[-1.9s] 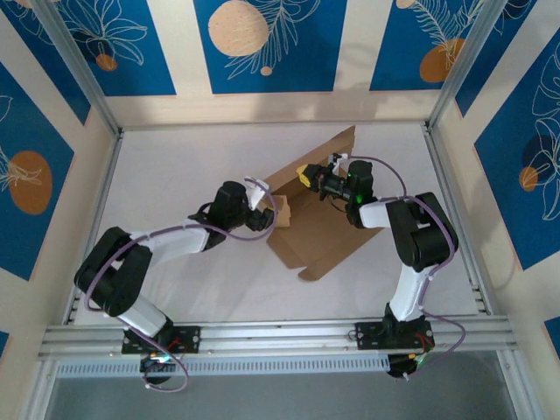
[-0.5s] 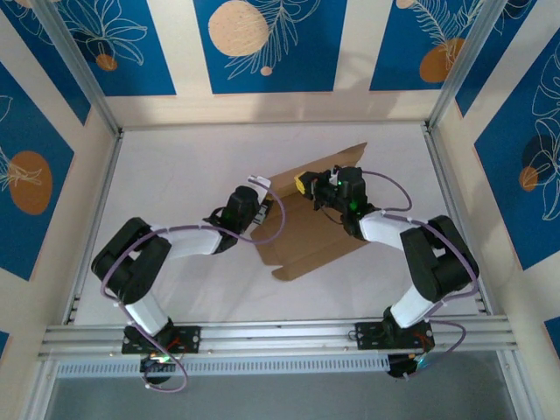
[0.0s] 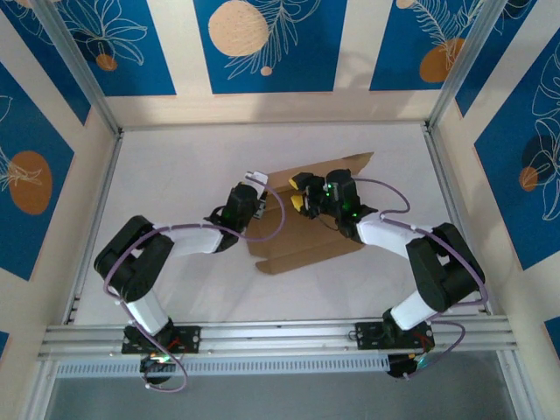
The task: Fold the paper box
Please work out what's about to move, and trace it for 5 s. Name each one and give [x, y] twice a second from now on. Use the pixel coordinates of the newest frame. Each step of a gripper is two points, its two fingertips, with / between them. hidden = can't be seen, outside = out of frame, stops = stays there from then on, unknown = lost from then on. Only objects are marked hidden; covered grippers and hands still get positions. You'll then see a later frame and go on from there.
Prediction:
brown cardboard box: [304, 213] [299, 217] [294, 228] [284, 236] [277, 238] [276, 238] [273, 239] [271, 237] [267, 235] stops
robot's left gripper: [249, 185]/[259, 189] [247, 182]/[255, 186] [255, 172]/[261, 177] [254, 177]/[260, 182] [249, 182]/[259, 189] [251, 184]/[259, 191] [246, 182]/[258, 192] [241, 174]/[252, 183] [248, 176]/[258, 185] [253, 175]/[260, 184] [258, 177]/[259, 178]
robot's right gripper: [291, 181]/[293, 196] [305, 157]/[317, 173] [307, 166]/[329, 170] [292, 191]/[309, 197] [286, 189]/[301, 195] [277, 200]/[295, 201] [280, 201]/[295, 201] [280, 201]/[294, 201] [279, 201]/[291, 201] stops

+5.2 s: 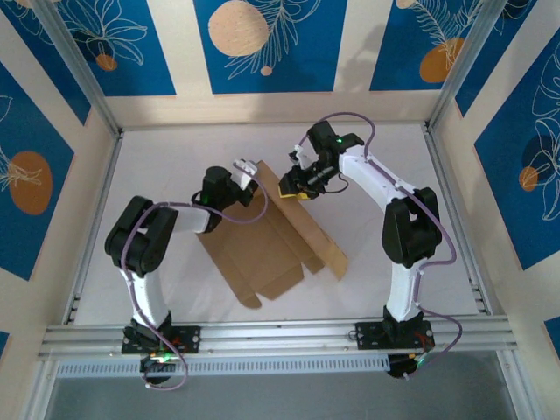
brown cardboard box: [267, 232] [270, 233] [277, 242] [281, 246] [282, 246] [284, 246] [285, 245] [282, 243] stops
robot's left gripper: [258, 176]/[259, 177] [256, 177]/[258, 178] [265, 188]/[267, 189] [268, 188]/[270, 189] [268, 187]/[270, 188] [264, 189]/[266, 191] [245, 198]/[247, 198] [234, 202]/[236, 203] stops
robot's right gripper: [280, 196]/[290, 198] [278, 193]/[290, 197] [283, 170]/[293, 181] [280, 187]/[281, 188] [277, 192]/[277, 192] [280, 191]/[287, 196] [331, 171]/[343, 176] [330, 201]/[346, 211] [316, 196]/[328, 205] [313, 194]/[318, 204] [313, 189]/[314, 195]

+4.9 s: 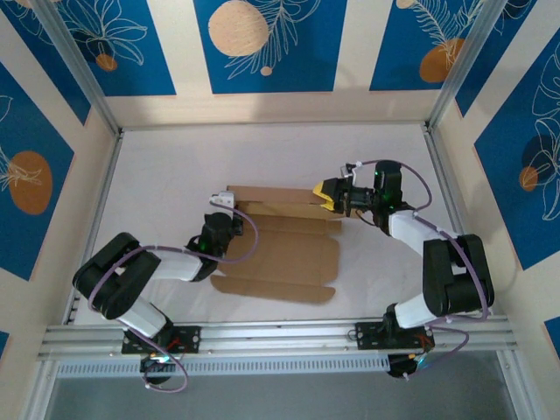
robot's left gripper: [231, 203]/[233, 204] [229, 202]/[231, 203] [229, 203]/[231, 203] [230, 203]/[232, 203] [230, 202]/[232, 202] [230, 202]/[232, 202] [230, 203]/[232, 203] [224, 203]/[226, 203] [222, 205]/[224, 204] [220, 207]/[221, 206] [221, 209]/[223, 209]
robot's right gripper: [313, 190]/[314, 196] [312, 194]/[312, 195] [313, 197]/[313, 198] [316, 187]/[325, 200] [340, 215]/[348, 222] [346, 232]/[347, 232] [340, 218]/[344, 221] [331, 221]/[333, 225] [317, 219]/[319, 223] [328, 209]/[329, 210] [337, 203]/[338, 203]

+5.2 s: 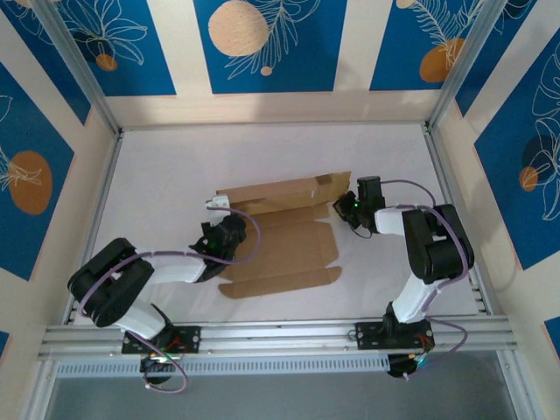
brown cardboard box: [279, 234] [277, 235] [277, 234] [276, 235] [276, 235] [278, 233] [280, 236] [275, 236] [266, 240] [262, 241] [270, 228]
robot's left gripper: [221, 209]/[223, 209] [219, 209]/[221, 209] [219, 209]/[221, 208] [219, 209]/[221, 209] [219, 209]/[220, 209] [221, 205]/[223, 205] [226, 203]/[228, 203] [223, 201]/[224, 201] [220, 201]/[222, 201] [217, 200]/[219, 200] [215, 196]/[217, 196]
robot's right gripper: [335, 206]/[336, 207] [326, 206]/[326, 206] [312, 204]/[312, 204] [303, 211]/[303, 212] [304, 212]/[307, 216] [351, 194]/[355, 198] [358, 167]/[363, 171] [328, 198]/[332, 202] [322, 208]/[328, 208] [319, 216]/[325, 214] [301, 211]/[308, 207]

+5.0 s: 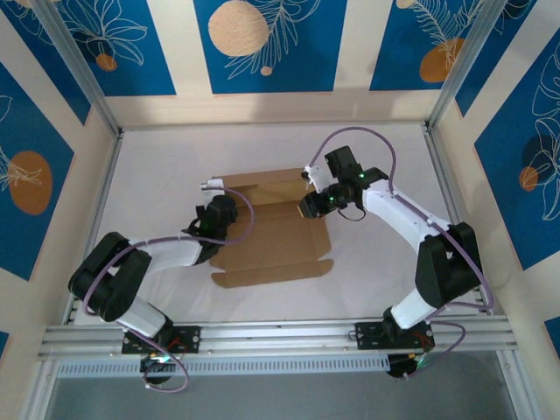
robot's right gripper: [301, 211]/[308, 207] [331, 181]/[334, 178] [359, 192]/[362, 191] [319, 208]/[322, 206] [310, 205]/[318, 199] [305, 202]/[312, 196] [301, 191]/[309, 184] [306, 181]/[315, 175] [311, 178]/[312, 177] [311, 180]/[318, 175] [311, 184]/[317, 179]

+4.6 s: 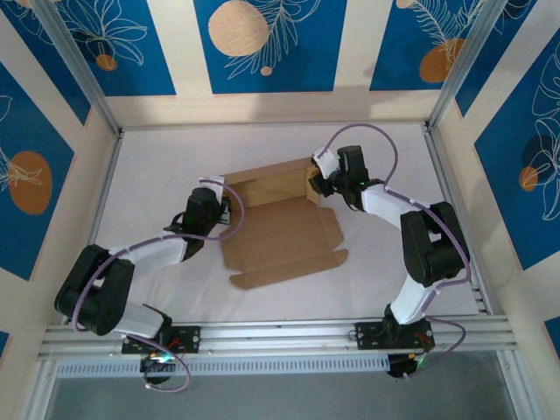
brown cardboard box: [279, 224] [278, 226] [278, 227] [278, 229] [275, 231] [273, 233] [273, 231] [274, 234] stops
robot's left gripper: [223, 197]/[225, 197] [224, 197]/[226, 197] [223, 198]/[225, 199] [225, 200]/[227, 200] [221, 199]/[223, 199] [219, 198]/[221, 198] [221, 197]/[223, 197] [225, 198]/[226, 198] [226, 200]/[228, 200] [216, 193]/[234, 197] [205, 191]/[227, 194]
robot's right gripper: [312, 178]/[320, 173] [311, 182]/[316, 178] [315, 178]/[318, 177] [314, 176]/[318, 174] [314, 189]/[328, 183] [312, 201]/[325, 193] [324, 171]/[336, 171] [316, 178]/[329, 185] [318, 187]/[324, 190] stops

